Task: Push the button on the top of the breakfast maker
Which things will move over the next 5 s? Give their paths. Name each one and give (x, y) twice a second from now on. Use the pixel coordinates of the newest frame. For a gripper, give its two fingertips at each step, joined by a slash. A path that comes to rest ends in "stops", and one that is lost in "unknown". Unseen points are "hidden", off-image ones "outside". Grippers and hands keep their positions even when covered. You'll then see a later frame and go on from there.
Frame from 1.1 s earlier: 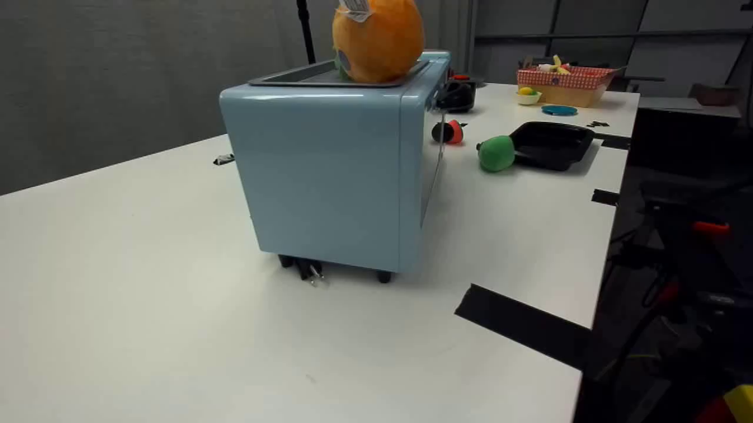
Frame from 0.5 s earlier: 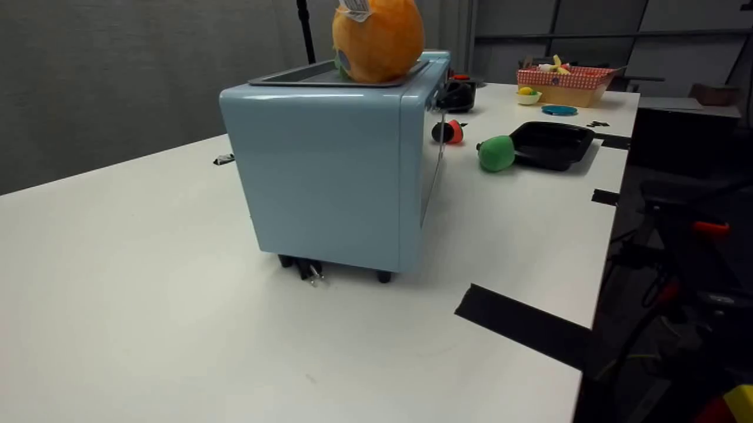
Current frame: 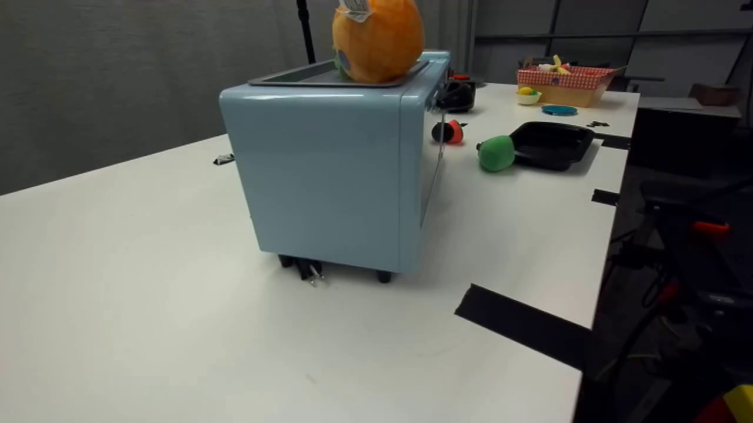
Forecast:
robot gripper: outside outside outside outside outside outside (402, 26)/(407, 26) (394, 31)/(398, 31) (388, 37)/(393, 37) (385, 43)/(390, 43) (384, 48)/(388, 48)

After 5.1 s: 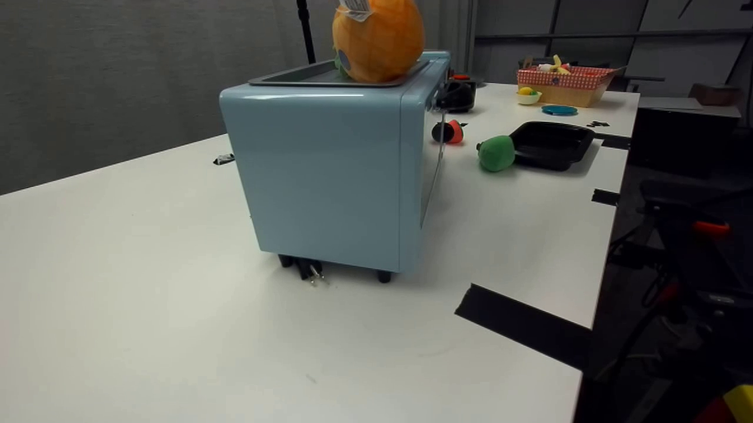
robot gripper: (384, 48)/(388, 48) (384, 53)/(388, 53) (389, 52)/(393, 52) (395, 49)/(400, 49) (402, 46)/(406, 46) (420, 31)/(425, 31) (402, 7)/(407, 7) outside outside outside outside

